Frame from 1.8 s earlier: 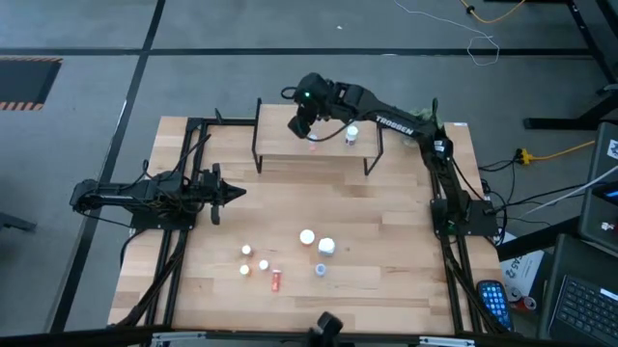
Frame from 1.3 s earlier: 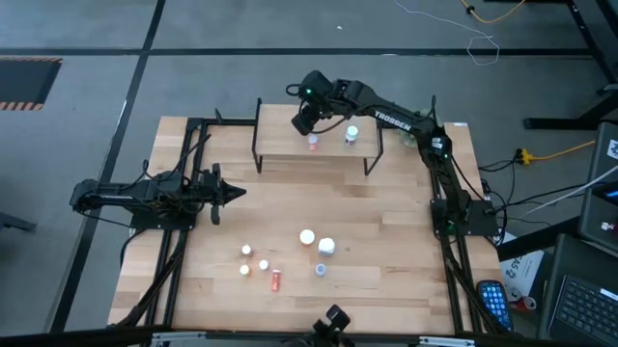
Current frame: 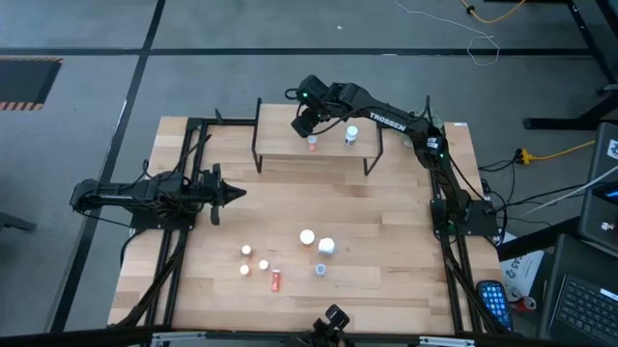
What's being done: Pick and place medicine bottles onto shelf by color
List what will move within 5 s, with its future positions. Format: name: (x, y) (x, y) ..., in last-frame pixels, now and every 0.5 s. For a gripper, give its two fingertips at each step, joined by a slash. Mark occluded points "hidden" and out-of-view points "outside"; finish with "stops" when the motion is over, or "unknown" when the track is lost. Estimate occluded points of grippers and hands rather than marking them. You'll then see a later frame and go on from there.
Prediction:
robot's right gripper: (308, 115)/(312, 111) (307, 117)/(313, 111) (306, 118)/(312, 112) (304, 120)/(314, 110) (300, 107)/(311, 96) (308, 165)/(317, 155) (321, 233)/(328, 216) (324, 247)/(331, 231) (326, 253)/(332, 237) stops

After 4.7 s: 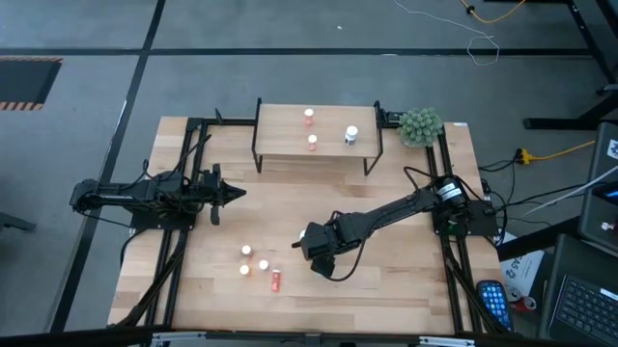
robot's right gripper: (322, 253)/(328, 237) (324, 250)/(329, 240) (326, 217)/(331, 205) (329, 134)/(338, 124) (336, 105)/(345, 98) (331, 114)/(339, 108) (330, 119)/(339, 113) (329, 120)/(339, 112) (327, 111)/(340, 103) (307, 133)/(318, 125) (298, 203)/(305, 186)

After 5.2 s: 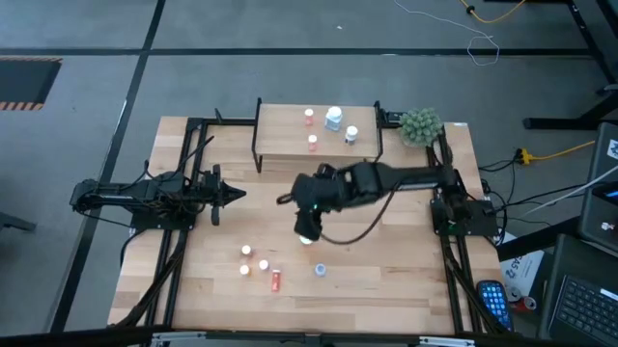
large orange bottle with white cap: (307, 238) hidden hidden (307, 238) hidden hidden hidden hidden hidden (302, 138) hidden
robot's right gripper: (297, 213)/(304, 194) (295, 227)/(305, 209) (297, 233)/(305, 215) (297, 236)/(307, 219) (300, 240)/(311, 225) (302, 240)/(315, 227) (302, 244)/(314, 232) (302, 240)/(311, 230) (296, 217)/(305, 207) (302, 145)/(312, 135) (358, 104)/(371, 98)

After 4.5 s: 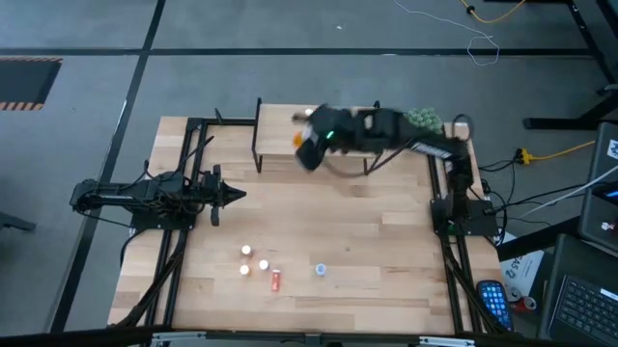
large orange bottle with white cap: (302, 138) hidden hidden (362, 117) stops
robot's right gripper: (302, 145)/(312, 135) (358, 104)/(371, 98) (356, 113)/(368, 108) (358, 119)/(370, 114) (357, 120)/(370, 113) (353, 109)/(371, 102) (339, 113)/(356, 108) (321, 194)/(335, 180) (303, 273)/(315, 253) (307, 272)/(322, 257) (311, 271)/(329, 261)

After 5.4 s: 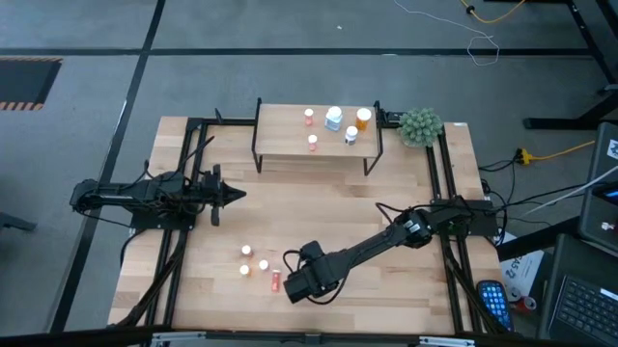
robot's right gripper: (311, 273)/(329, 265) (311, 274)/(326, 268) (314, 273)/(323, 270) (314, 260)/(323, 255) (310, 205)/(319, 198) (326, 139)/(335, 131) (331, 134)/(337, 127) (330, 144)/(334, 136) (331, 145)/(336, 138) (331, 144)/(339, 134) (330, 133)/(339, 123)

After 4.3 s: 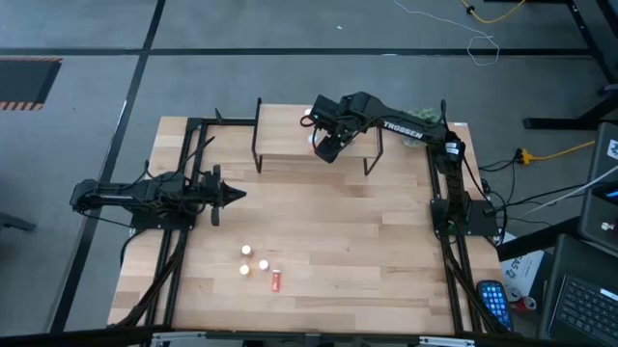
robot's left gripper: (247, 194)/(247, 194) (247, 194)/(247, 194) (247, 194)/(247, 194) (243, 197)/(243, 198) (238, 207)/(233, 213) (243, 228)/(237, 235) (245, 230)/(242, 237) (247, 236)/(246, 245) (248, 244)/(246, 253) stops
robot's right gripper: (331, 145)/(338, 136) (330, 137)/(339, 127) (326, 147)/(334, 136) (329, 187)/(334, 172) (332, 209)/(334, 193) (372, 210)/(375, 193) (363, 237)/(365, 221) (353, 246)/(354, 231) stops

